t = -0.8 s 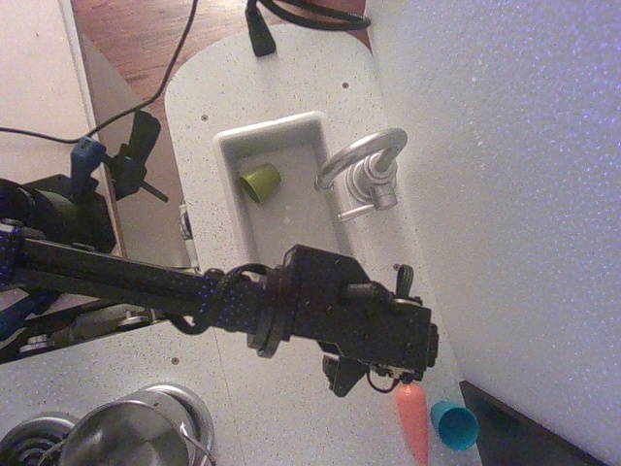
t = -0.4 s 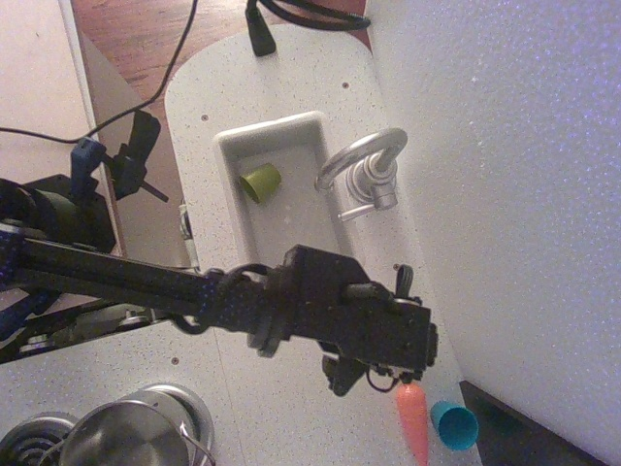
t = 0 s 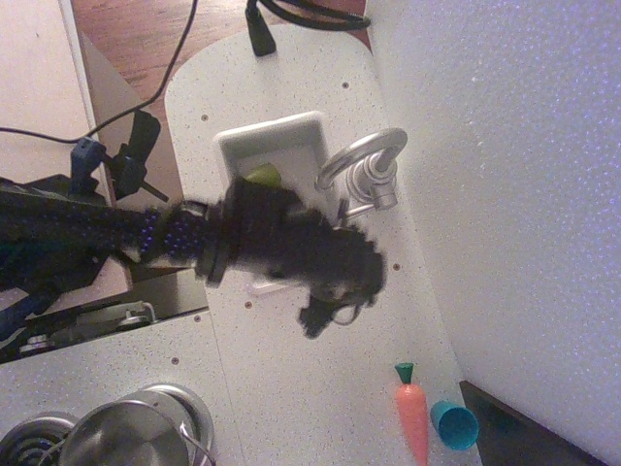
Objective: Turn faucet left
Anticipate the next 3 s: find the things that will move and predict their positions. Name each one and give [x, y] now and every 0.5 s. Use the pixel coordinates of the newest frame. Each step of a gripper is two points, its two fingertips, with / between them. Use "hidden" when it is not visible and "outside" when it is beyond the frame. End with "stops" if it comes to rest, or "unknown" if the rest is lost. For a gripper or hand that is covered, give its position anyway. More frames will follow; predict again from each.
silver faucet: [369, 170] [368, 163] [368, 157] [370, 153] [371, 150] [382, 151] [393, 151]
black robot gripper: [311, 337]/[302, 316] [304, 258]/[293, 246] [298, 198]/[288, 194] [320, 212]/[308, 207] [345, 249]/[331, 242] [377, 188]/[363, 180] [406, 116]/[393, 107]

